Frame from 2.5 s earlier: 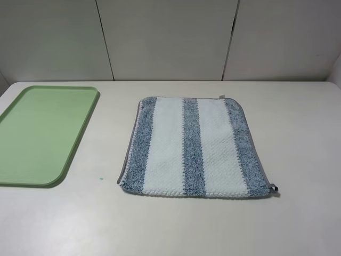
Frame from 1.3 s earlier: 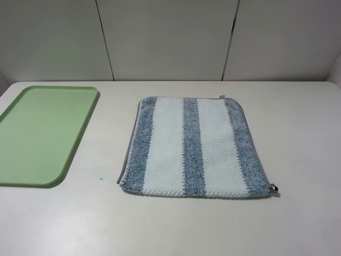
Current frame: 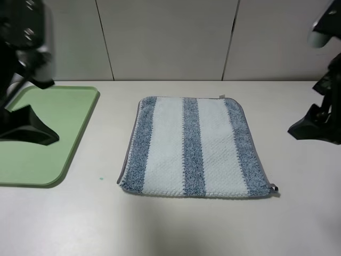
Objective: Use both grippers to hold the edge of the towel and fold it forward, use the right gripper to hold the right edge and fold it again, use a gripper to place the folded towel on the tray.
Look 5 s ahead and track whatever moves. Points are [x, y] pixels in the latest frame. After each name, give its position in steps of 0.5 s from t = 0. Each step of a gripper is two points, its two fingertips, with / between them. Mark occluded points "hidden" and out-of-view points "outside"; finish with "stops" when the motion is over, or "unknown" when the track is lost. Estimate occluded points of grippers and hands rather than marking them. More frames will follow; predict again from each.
blue and white striped towel: [193, 148] [193, 148] [193, 148] [193, 148] [193, 148] [193, 149] [192, 150] [192, 151] [191, 151] [186, 154] [187, 158]
left gripper: [56, 140]/[52, 85] [105, 186]/[112, 135] [121, 191]/[128, 145] [133, 195]/[138, 153] [139, 195]/[142, 160] [139, 192]/[142, 168] [139, 190]/[141, 176] [139, 188]/[140, 182] [138, 188]/[139, 183] [131, 194]/[132, 188] [125, 189]/[126, 183]
right gripper: [290, 133]/[314, 90] [244, 165]/[250, 121] [244, 196]/[241, 151] [244, 206]/[243, 164] [242, 205]/[242, 171] [239, 203]/[240, 176] [237, 201]/[238, 181] [235, 196]/[236, 183] [234, 187]/[234, 179] [237, 185]/[238, 180] [244, 183]/[244, 177]

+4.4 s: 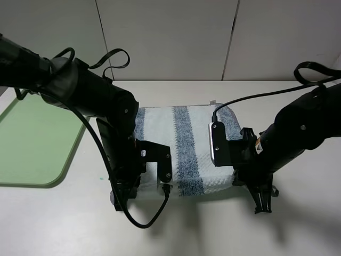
blue and white striped towel: [186, 153] [186, 157] [188, 160] [190, 163] [191, 165] [189, 163] stops
left gripper: [133, 194]/[134, 188] [126, 190]/[127, 185] [125, 182]/[126, 177] [124, 173]/[125, 168] [125, 164]/[126, 159] [129, 155]/[130, 150] [134, 149]/[135, 145] [138, 157]/[137, 138] [138, 163]/[137, 131] [112, 151]/[98, 110] [94, 142]/[72, 96]
right gripper: [235, 183]/[235, 178] [243, 185]/[244, 180] [246, 173]/[247, 168] [249, 161]/[250, 156] [246, 148]/[247, 142] [233, 135]/[234, 130] [227, 131]/[228, 126] [227, 139]/[230, 118] [228, 142]/[231, 111] [226, 144]/[238, 112] [224, 149]/[245, 118]

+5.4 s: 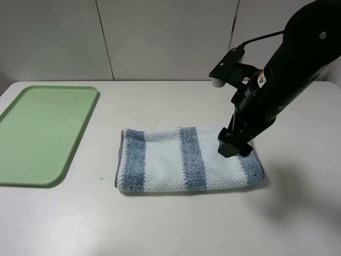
right gripper: [222, 155]/[247, 124] [219, 154]/[246, 126] [216, 154]/[246, 127] [211, 147]/[249, 126] [207, 138]/[250, 123] [208, 131]/[251, 120] [223, 126]/[265, 119] [238, 134]/[278, 131] [236, 149]/[272, 147] [233, 155]/[268, 153] [234, 158]/[261, 156]

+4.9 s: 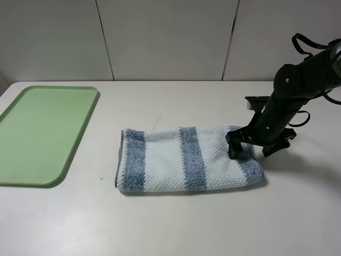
blue and white striped towel: [189, 160] [197, 159] [214, 156] [240, 152] [252, 151] [256, 151] [243, 151] [235, 153] [228, 155] [222, 157] [222, 157]
right gripper: [232, 158]/[265, 156] [242, 157]/[246, 156] [259, 146]/[264, 145] [285, 134]/[290, 133] [292, 129]/[297, 127] [288, 124]/[293, 123] [259, 124]/[267, 122] [239, 127]/[260, 123] [218, 129]/[253, 124] [213, 134]/[259, 125] [271, 154]/[314, 134]

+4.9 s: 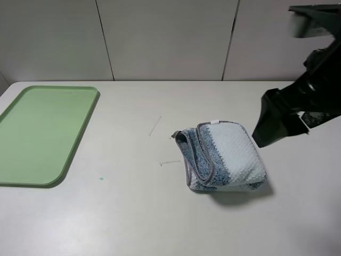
left gripper: outside outside outside outside outside outside outside outside outside [119, 98]/[74, 94] [173, 123]/[129, 118]
right gripper: [258, 146]/[309, 127] [336, 196]/[340, 174] outside outside outside outside outside outside outside outside outside

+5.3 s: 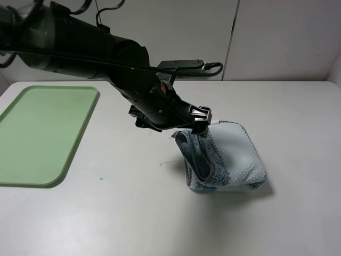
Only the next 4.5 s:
blue and white striped towel: [222, 157] [223, 157] [223, 157] [224, 157] [225, 156] [226, 155] [214, 150] [178, 132] [124, 119] [80, 113]
left gripper: [203, 137]/[160, 131] [207, 144]/[166, 139] [211, 152]/[172, 146] [214, 159]/[179, 153] [210, 161]/[192, 158] [207, 161]/[202, 161] [198, 152]/[193, 151] [168, 124]/[163, 124] [115, 110]/[110, 109] [70, 103]/[65, 103]

